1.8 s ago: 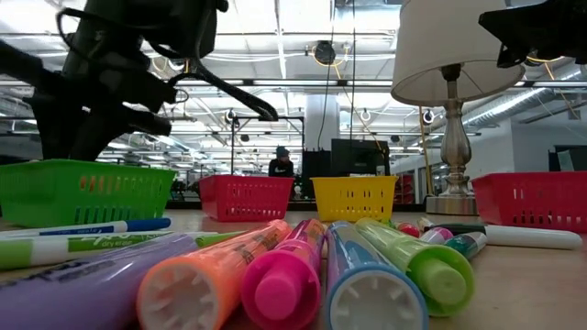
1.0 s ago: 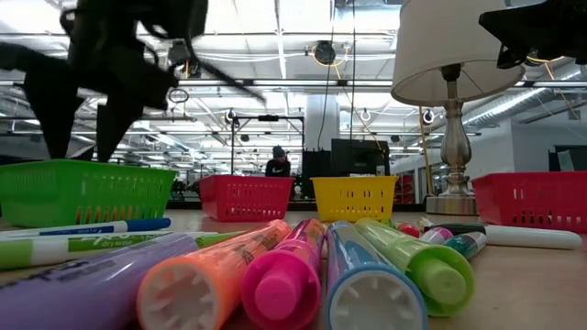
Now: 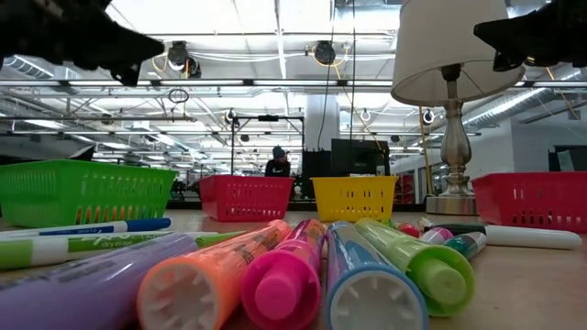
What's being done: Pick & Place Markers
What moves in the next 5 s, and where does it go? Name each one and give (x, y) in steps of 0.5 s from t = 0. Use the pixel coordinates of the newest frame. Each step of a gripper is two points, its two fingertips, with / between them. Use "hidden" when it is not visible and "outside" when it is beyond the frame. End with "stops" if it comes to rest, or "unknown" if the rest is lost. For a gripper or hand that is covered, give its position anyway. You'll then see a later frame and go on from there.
light green dry-erase marker: (253, 235) (253, 235) (253, 235) (253, 235) (253, 235) (253, 235) (253, 235) (253, 235) (253, 235) (250, 235) (233, 235)
light green dry-erase marker: (92, 247) (92, 247) (92, 247) (92, 247) (92, 247) (92, 247) (92, 247) (92, 247) (92, 247) (86, 247) (57, 243)
robot's left gripper: (163, 47)/(162, 46) (145, 44)/(145, 44) (136, 66)/(136, 66) (137, 69)/(136, 68) (138, 64)/(135, 62) (138, 49)/(135, 46) (137, 38)/(134, 34) (138, 57)/(135, 54) (138, 58)/(134, 55) stops
robot's right gripper: (481, 28)/(481, 28) (480, 33)/(480, 33) (480, 34)/(480, 34) (480, 37)/(480, 37) (478, 49)/(478, 49) (444, 37)/(444, 37) (341, 114)/(341, 114) (294, 174)/(281, 173) (300, 187)/(282, 186) (298, 257)/(281, 250) (288, 254)/(287, 254)

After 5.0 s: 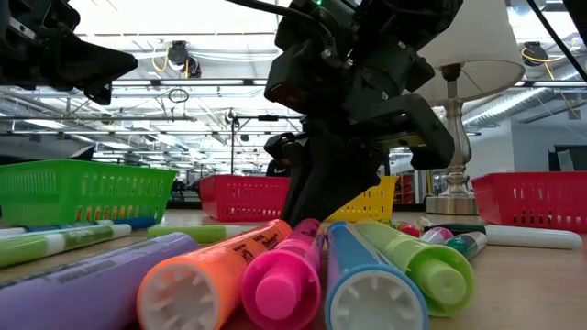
light green dry-erase marker: (233, 235) (246, 182) (217, 60) (229, 102) (235, 128) (237, 137) hidden hidden hidden hidden hidden
light green dry-erase marker: (57, 243) (62, 246) (73, 247) stops
robot's right gripper: (288, 254)/(287, 254) (276, 188)/(275, 187) (235, 76)/(236, 77) (254, 121)/(254, 122) (242, 138)/(243, 138) (244, 142)/(244, 143) (245, 145)/(245, 145) (247, 149)/(247, 150) (273, 27)/(273, 27) outside (455, 16)/(455, 16)

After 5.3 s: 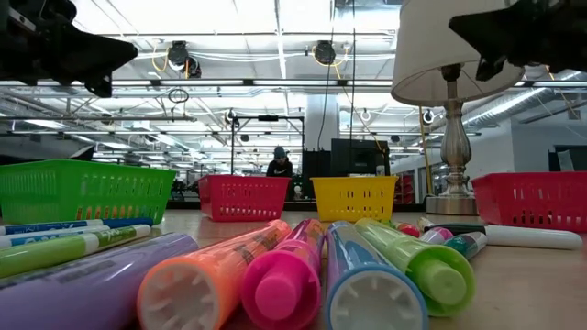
robot's left gripper: (137, 51)/(133, 48) (139, 63)/(136, 61) (140, 50)/(137, 47) (139, 69)/(136, 66) (122, 32)/(121, 31) (121, 12)/(120, 10) (131, 10)/(131, 9) outside outside outside (390, 60)/(395, 56)
robot's right gripper: (455, 33)/(455, 33) (450, 85)/(450, 85) (440, 113)/(440, 113) (454, 24)/(454, 24) (441, 92)/(441, 92) (438, 104)/(438, 104) (438, 104)/(438, 104) (438, 104)/(438, 104) (438, 104)/(438, 104) (438, 93)/(438, 93) (437, 85)/(437, 85)

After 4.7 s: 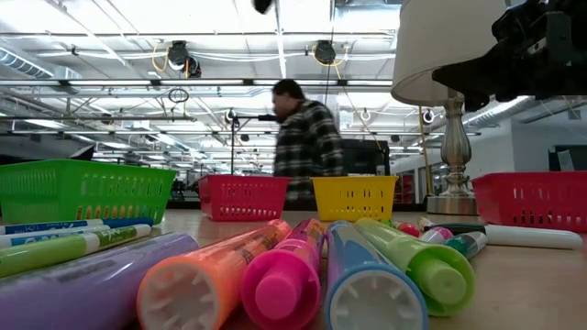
yellow highlighter: hidden hidden hidden hidden hidden (334, 225) (315, 225) (312, 225) (314, 224) stops
robot's left gripper: outside (392, 107)/(402, 101) (363, 163)/(377, 163) (353, 200)/(367, 202) (364, 205)/(381, 205) (340, 235)/(354, 241) (331, 199)/(338, 204) (279, 207)/(279, 212) (279, 212)/(280, 216) (271, 221)/(265, 228) (269, 252)/(268, 254)

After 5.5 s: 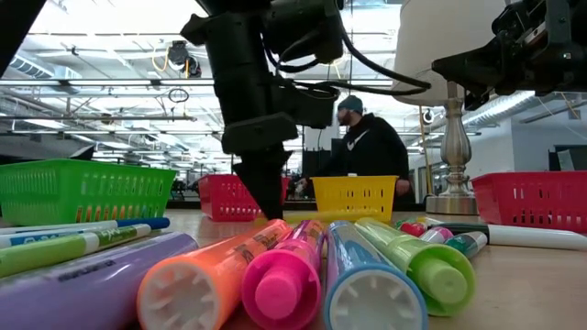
yellow highlighter: (317, 218) (323, 114) (307, 33) (332, 44) (332, 17) hidden (355, 54) (365, 110) (368, 154) (364, 163) (363, 165)
robot's left gripper: (275, 217)/(275, 219) (291, 120)/(293, 120) (283, 47)/(286, 45) (319, 61)/(322, 59) (308, 11)/(310, 8) outside (328, 25)/(331, 22) (356, 126)/(359, 124) (344, 173)/(347, 171) (334, 177)/(337, 176) (329, 177)/(342, 173)

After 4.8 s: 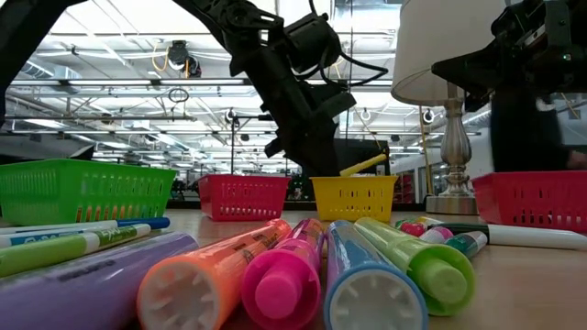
robot's left gripper: (331, 179)/(338, 177) (327, 118)/(338, 109) outside (166, 31)/(166, 30) (155, 54)/(155, 54) (151, 87)/(151, 87) (146, 89)/(146, 88) (146, 97)/(144, 96) stops
robot's right gripper: (437, 81)/(437, 81) (437, 82)/(437, 82) (437, 76)/(437, 76) (437, 71)/(437, 71) stops

